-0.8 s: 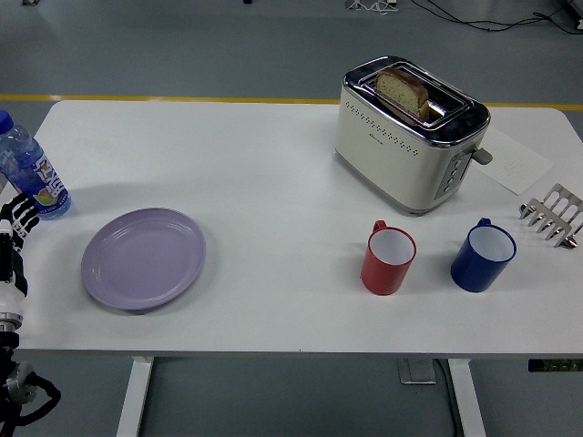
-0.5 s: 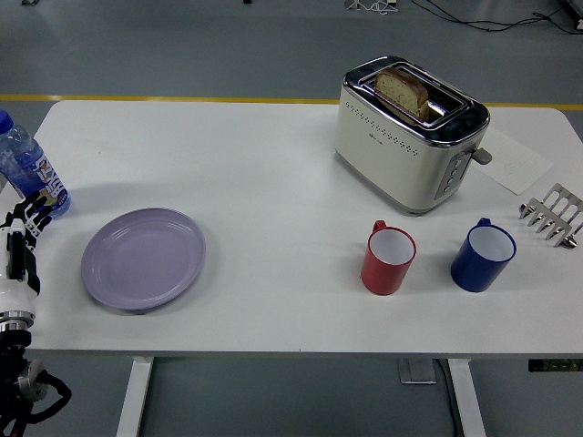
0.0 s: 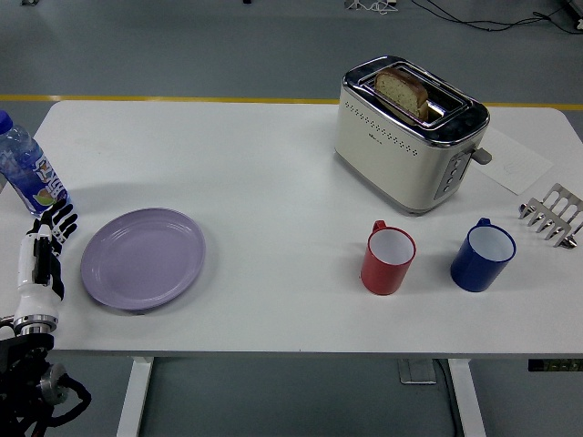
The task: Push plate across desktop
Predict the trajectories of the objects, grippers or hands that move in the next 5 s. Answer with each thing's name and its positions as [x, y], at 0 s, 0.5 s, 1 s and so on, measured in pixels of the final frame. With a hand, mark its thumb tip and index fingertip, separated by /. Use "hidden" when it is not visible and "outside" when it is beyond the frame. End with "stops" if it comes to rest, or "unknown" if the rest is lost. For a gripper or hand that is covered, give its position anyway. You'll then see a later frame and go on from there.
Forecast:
purple plate: [143, 259] [149, 256] [170, 253] [197, 253] [236, 255] [265, 257] [285, 259] [291, 259] stops
black and white robot hand: [46, 213]/[65, 200] [73, 212]/[91, 200] [102, 213]/[120, 202] [130, 208]/[149, 196] [169, 202]/[188, 190] [202, 202]/[223, 192] [229, 203]/[252, 194] [228, 195]/[252, 185] [156, 173]/[183, 166] [47, 174]/[76, 167] outside

